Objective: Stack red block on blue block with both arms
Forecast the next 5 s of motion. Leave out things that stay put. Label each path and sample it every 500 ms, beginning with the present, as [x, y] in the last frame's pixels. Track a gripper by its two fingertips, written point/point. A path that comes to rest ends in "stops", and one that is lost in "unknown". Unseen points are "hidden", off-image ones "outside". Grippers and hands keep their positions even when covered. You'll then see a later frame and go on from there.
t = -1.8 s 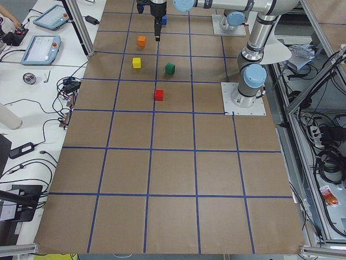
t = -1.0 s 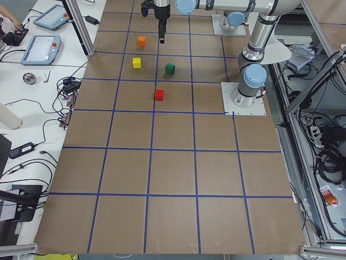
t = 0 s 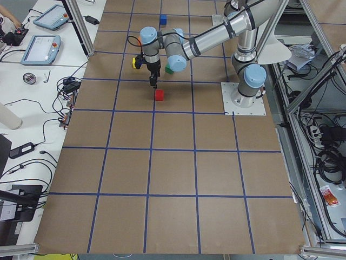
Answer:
red block: [159, 95] [158, 95] [158, 94] [157, 90] [158, 72] [158, 53] stops
robot's left gripper: [156, 87]/[159, 76] [156, 98]/[159, 87] [156, 100]/[159, 90] [152, 94]/[154, 87] [148, 65]/[150, 60] [154, 51]/[155, 45] [157, 53]/[158, 48] [156, 54]/[157, 45] [153, 46]/[156, 36] [158, 43]/[162, 33] [161, 37]/[165, 26]
robot's right gripper: outside outside outside outside outside outside outside outside outside [165, 6]/outside [160, 19]/[161, 12]

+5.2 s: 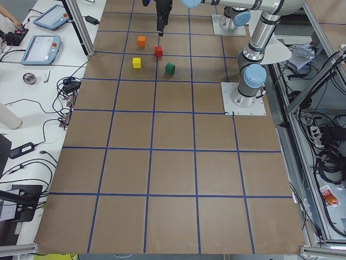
red block: [158, 51] [158, 51] [158, 51] [158, 51] [158, 51] [158, 50] [158, 33] hidden hidden hidden hidden
robot's right gripper: [160, 25]/[160, 18] [159, 42]/[159, 34] [160, 50]/[159, 42] [162, 54]/[161, 46] [162, 55]/[161, 48] [161, 53]/[161, 48] [161, 37]/[161, 32] [163, 14]/[163, 9] [166, 4]/[166, 0] [167, 5]/[167, 1] [168, 11]/[167, 7]

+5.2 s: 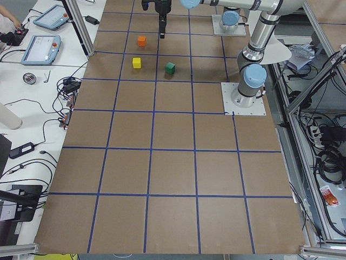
robot's right gripper: [168, 13]/[167, 9] [167, 15]/[166, 11] [166, 16]/[166, 12] [166, 16]/[166, 13] [166, 17]/[166, 13] [166, 16]/[166, 10] [165, 9]/[165, 2] outside outside outside outside

